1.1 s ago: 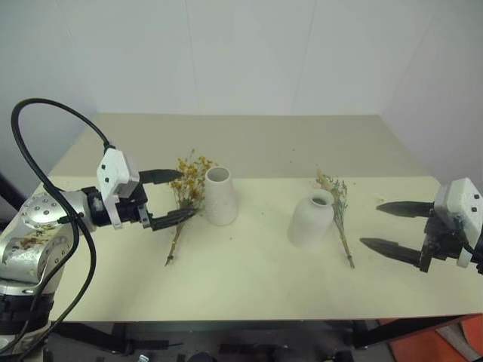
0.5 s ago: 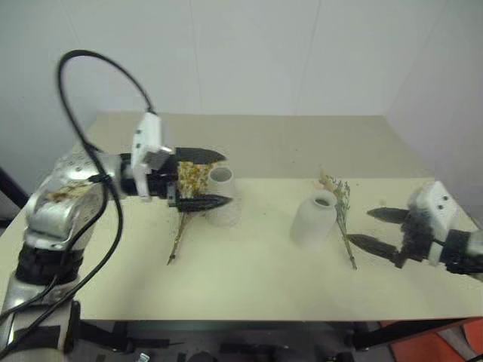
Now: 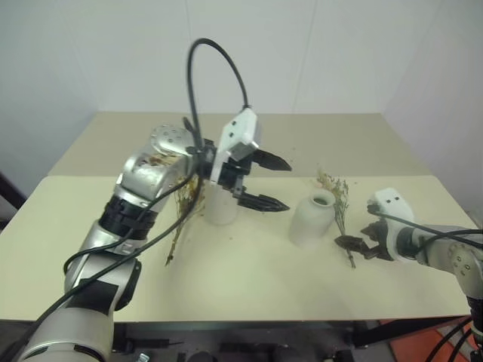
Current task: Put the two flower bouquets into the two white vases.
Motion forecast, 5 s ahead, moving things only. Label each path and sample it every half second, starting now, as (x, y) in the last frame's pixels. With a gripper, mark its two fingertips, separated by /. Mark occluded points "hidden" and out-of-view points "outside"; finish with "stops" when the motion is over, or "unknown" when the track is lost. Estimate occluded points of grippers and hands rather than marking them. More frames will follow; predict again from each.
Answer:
dried bouquet with pine cone: (337, 211) (337, 211) (328, 211) (380, 140) (406, 71) (356, 93) (342, 122) (329, 151) (323, 163) stops
left gripper: (292, 169)/(290, 208) (312, 181)/(309, 218) (311, 181)/(309, 218) (302, 180)/(300, 216) (298, 184)/(299, 218) (297, 186)/(301, 217) (282, 179)/(288, 211) (268, 172)/(275, 204) (231, 173)/(239, 206) (176, 182)/(192, 210) (160, 196)/(183, 211)
right gripper: (360, 231)/(334, 241) (350, 229)/(328, 244) (344, 229)/(339, 234) (368, 170)/(363, 171) (371, 118)/(365, 118) (329, 155)/(323, 155) (348, 159)/(332, 169) (366, 163)/(342, 182) (350, 177)/(330, 204) (295, 188)/(285, 218) (271, 181)/(260, 210)

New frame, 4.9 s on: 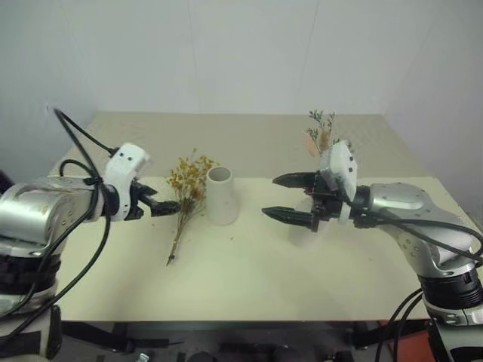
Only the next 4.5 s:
yellow flower bouquet: (187, 199) (187, 199) (186, 198) (177, 189) (185, 100) (198, 60) (216, 66) (226, 77) (236, 127) (231, 139)
left gripper: (158, 192)/(182, 207) (168, 210)/(189, 228) (179, 220)/(186, 227) (162, 212)/(168, 216) (184, 145)/(190, 147) (203, 113)/(210, 115) (221, 116)/(227, 118) (229, 129)/(235, 130) (212, 144)/(237, 155) (194, 163)/(218, 177)
right gripper: (272, 181)/(262, 210) (265, 183)/(254, 213) (266, 186)/(254, 216) (264, 188)/(253, 218) (265, 188)/(250, 215) (265, 183)/(249, 210) stops

